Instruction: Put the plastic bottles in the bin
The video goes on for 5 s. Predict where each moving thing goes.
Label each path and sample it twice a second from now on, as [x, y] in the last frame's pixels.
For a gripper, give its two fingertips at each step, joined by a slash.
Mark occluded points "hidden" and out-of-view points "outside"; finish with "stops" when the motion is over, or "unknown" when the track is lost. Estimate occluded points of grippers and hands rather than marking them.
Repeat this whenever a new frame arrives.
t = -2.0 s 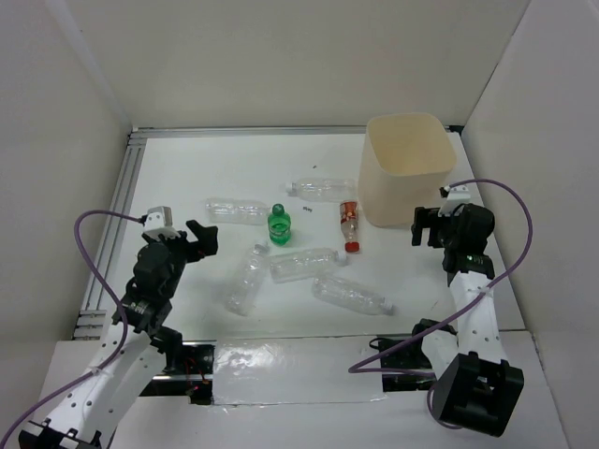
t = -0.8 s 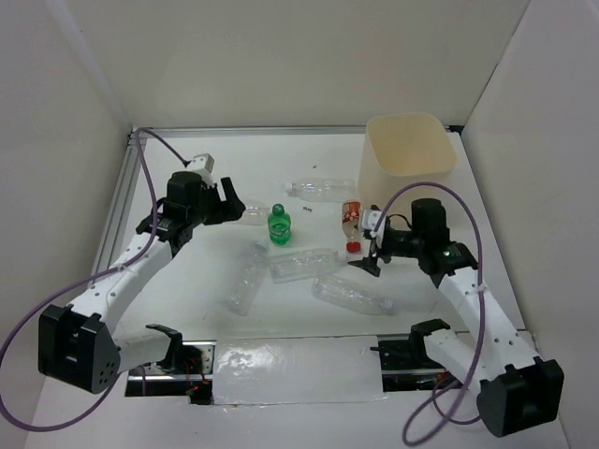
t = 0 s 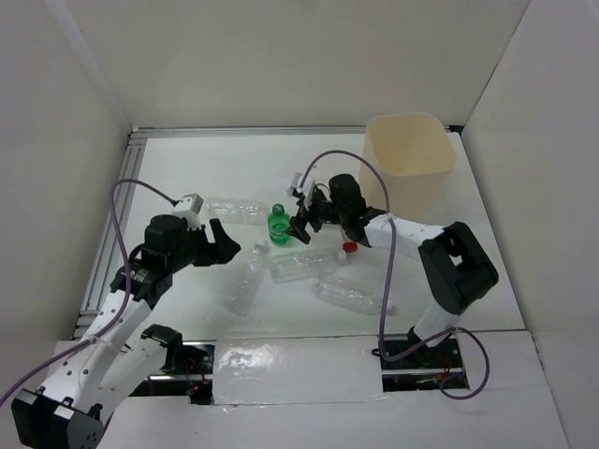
green bottle: [279, 225] [278, 225] [288, 194] [348, 106] [392, 124] hidden hidden hidden hidden hidden hidden
clear bottle: [246, 280] [246, 280] [246, 280] [246, 279] [247, 272] [254, 239] [300, 184] [384, 128] [403, 112] [406, 129] [404, 147]
robot's left gripper: [216, 247]/[240, 246] [223, 258]/[245, 256] [228, 269]/[255, 269] [229, 270]/[258, 272] [228, 276]/[257, 279] [239, 278]/[247, 279] [308, 166]/[322, 173] [383, 134]/[393, 140] [404, 107]/[413, 111] [400, 129]/[422, 135] [319, 155]/[346, 170]
robot's right gripper: [285, 231]/[296, 205] [270, 233]/[278, 208] [265, 216]/[267, 197] [346, 100]/[363, 83] [387, 127]/[412, 117] [426, 145]/[439, 137] [398, 217]/[409, 189] [385, 256]/[385, 256] [381, 276]/[385, 258] [377, 288]/[384, 256] [357, 314]/[351, 285]

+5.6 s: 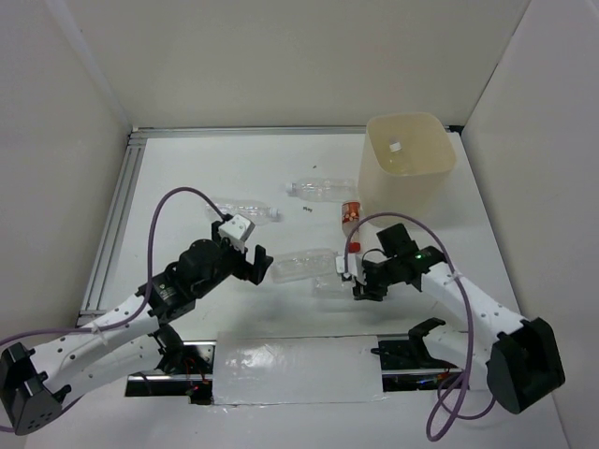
clear bottle: [349, 289] [374, 222] [403, 158] [419, 116] [405, 148] [395, 170] stops
clear bottle: [306, 265] [306, 265] [306, 265] [307, 263] [313, 252] [340, 210] [398, 121] [412, 106] [414, 138] [418, 163] [418, 163]
robot's left gripper: [245, 240]/[272, 257] [258, 236]/[283, 256] [295, 244]/[313, 270] [298, 250]/[314, 276] [294, 259]/[306, 278] [326, 210]/[337, 226] [392, 133]/[404, 145] [406, 92]/[421, 99] [395, 118]/[421, 129] [336, 122]/[363, 135] [247, 218]/[275, 231]
robot's right gripper: [354, 297]/[352, 283] [351, 195]/[359, 178] [398, 145]/[412, 137] [409, 115]/[423, 108] [401, 129]/[428, 116] [434, 151]/[434, 151] [425, 202]/[425, 202] [409, 244]/[412, 241] [390, 263]/[410, 235] [372, 258]/[375, 251] [352, 259]/[355, 228]

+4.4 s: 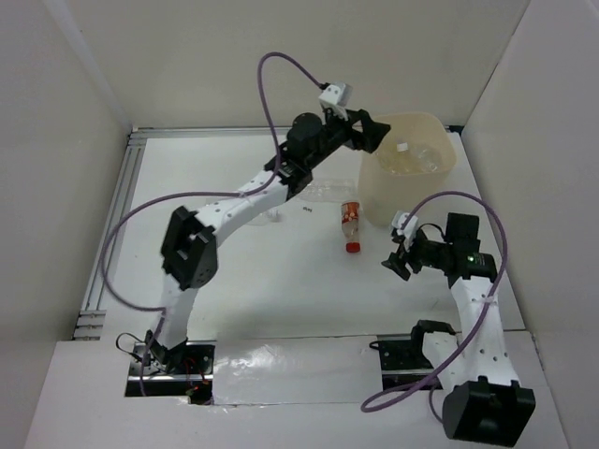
red-capped bottle: [351, 225] [351, 225] [351, 225] [351, 225] [351, 225] [353, 222] [308, 216] [381, 93] [390, 134] [398, 152] [401, 152]
robot's left gripper: [364, 114]/[390, 125] [260, 199]/[288, 213] [230, 232]/[259, 242] [226, 239]/[255, 247] [225, 240]/[254, 247] [224, 242]/[253, 248] [226, 243]/[255, 248] [238, 235]/[267, 239] [238, 222]/[267, 224] [236, 228]/[258, 227] [220, 237]/[248, 236]
robot's right gripper: [381, 263]/[391, 241] [348, 269]/[353, 241] [375, 238]/[366, 208] [360, 245]/[345, 220] [354, 239]/[339, 216] [350, 236]/[341, 225] [304, 233]/[297, 217] [365, 94]/[379, 81] [378, 118]/[400, 108] [328, 146]/[330, 123] [312, 200]/[300, 172]

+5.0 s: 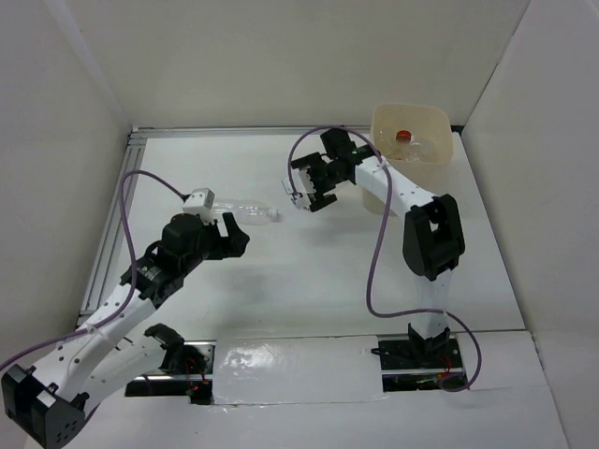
clear bottle with blue cap: [322, 183] [319, 183] [361, 135] [404, 86] [419, 77] [388, 106] [393, 126] [395, 132] stops
robot's left gripper: [220, 237]/[248, 236] [216, 248]/[243, 246] [214, 248]/[242, 245] [229, 234]/[255, 227] [233, 228]/[258, 221] [233, 232]/[259, 224] [239, 227]/[262, 211] [240, 224]/[262, 205] [242, 219]/[262, 198] [234, 225]/[248, 201] [233, 222]/[242, 205]
robot's right gripper: [312, 200]/[300, 172] [322, 199]/[306, 177] [313, 198]/[304, 185] [362, 57]/[377, 39] [408, 83]/[421, 75] [386, 104]/[404, 95] [421, 104]/[442, 95] [414, 108]/[436, 88] [402, 134]/[420, 113] [404, 138]/[421, 115] [403, 147]/[419, 122]

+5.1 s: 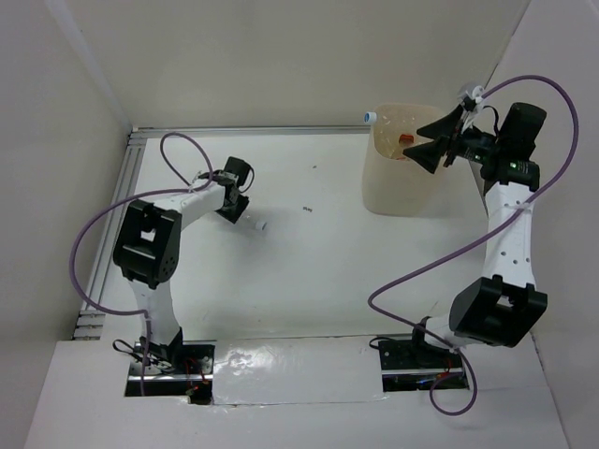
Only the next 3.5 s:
clear bottle: [231, 210] [299, 143] [350, 107] [373, 99] [387, 104] [394, 117] [402, 134] [403, 136]
robot's left gripper: [236, 218]/[241, 211] [298, 144]/[312, 142] [351, 110]/[364, 115] [375, 101]/[387, 108] [391, 108]/[404, 113] [388, 118]/[407, 124] [386, 120]/[412, 129] [374, 124]/[403, 136]
robot's right gripper: [404, 150]/[417, 130] [425, 142]/[425, 142] [429, 167]/[429, 167] [426, 180]/[426, 180] [416, 197]/[416, 197] [410, 204]/[410, 204] [408, 205]/[408, 205] [404, 209]/[409, 205]

